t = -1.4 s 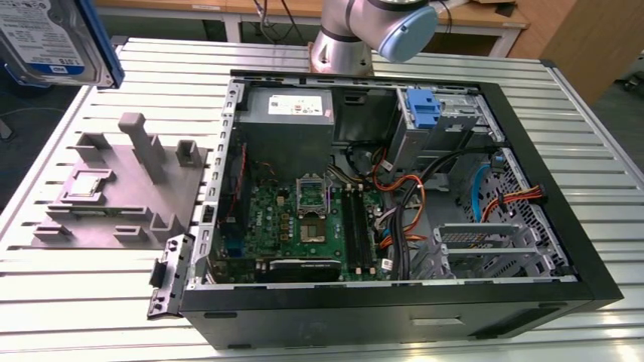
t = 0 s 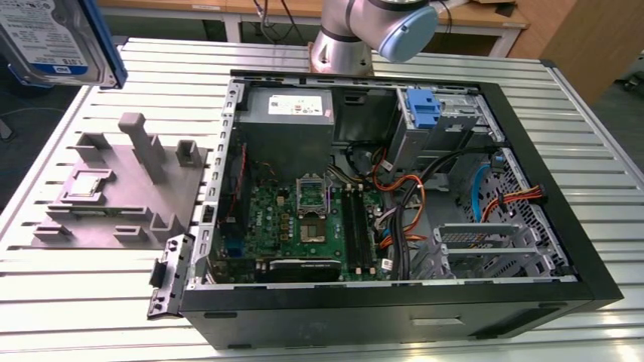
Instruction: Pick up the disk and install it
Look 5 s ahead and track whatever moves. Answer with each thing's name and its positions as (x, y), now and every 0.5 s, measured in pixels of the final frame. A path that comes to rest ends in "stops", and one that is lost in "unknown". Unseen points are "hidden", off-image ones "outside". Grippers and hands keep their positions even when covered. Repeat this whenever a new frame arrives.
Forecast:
hard disk in blue caddy: (54, 32) (56, 33) (58, 33) (59, 33) (59, 33) (60, 33) (61, 33) (68, 34) (73, 34) stops

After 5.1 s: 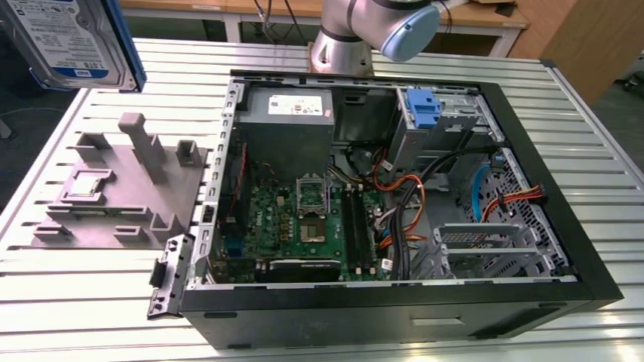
hard disk in blue caddy: (74, 34) (76, 35) (79, 35) (81, 35) (83, 35) (84, 35) (84, 37) (88, 37) (94, 37) (100, 37) (108, 37)

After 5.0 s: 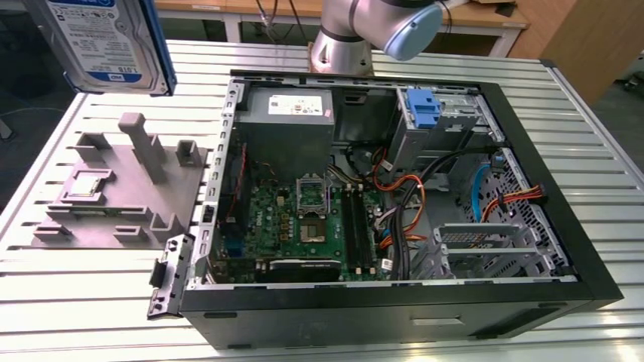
hard disk in blue caddy: (108, 37) (112, 37) (115, 37) (117, 37) (117, 37) (119, 37) (120, 37) (122, 37) (124, 37) stops

